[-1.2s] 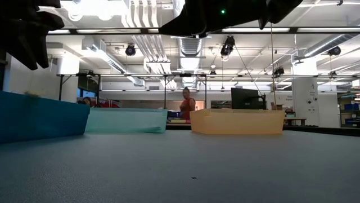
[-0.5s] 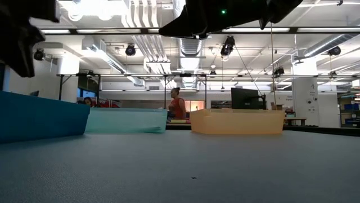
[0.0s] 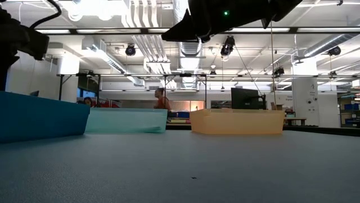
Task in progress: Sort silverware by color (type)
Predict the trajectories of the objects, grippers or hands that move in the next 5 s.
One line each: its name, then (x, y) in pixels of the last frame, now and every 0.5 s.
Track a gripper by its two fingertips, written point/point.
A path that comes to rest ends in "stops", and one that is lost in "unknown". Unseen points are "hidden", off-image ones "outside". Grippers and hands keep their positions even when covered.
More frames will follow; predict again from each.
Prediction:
robot's left gripper: outside (4, 111)/(4, 111) outside outside (93, 38)/(93, 38) (98, 50)/(98, 50) (90, 41)/(90, 41) (91, 47)/(91, 47) (93, 56)/(93, 56) (97, 70)/(97, 70) (97, 73)/(97, 73)
robot's right gripper: (163, 38)/(165, 39) (163, 39)/(166, 40) (163, 40)/(166, 40) (162, 39)/(165, 40) (177, 43)/(178, 43) (212, 43)/(213, 45) (231, 43)/(232, 45) (251, 43)/(250, 45) (272, 40)/(271, 43) (275, 66)/(274, 69) (275, 68)/(274, 72)

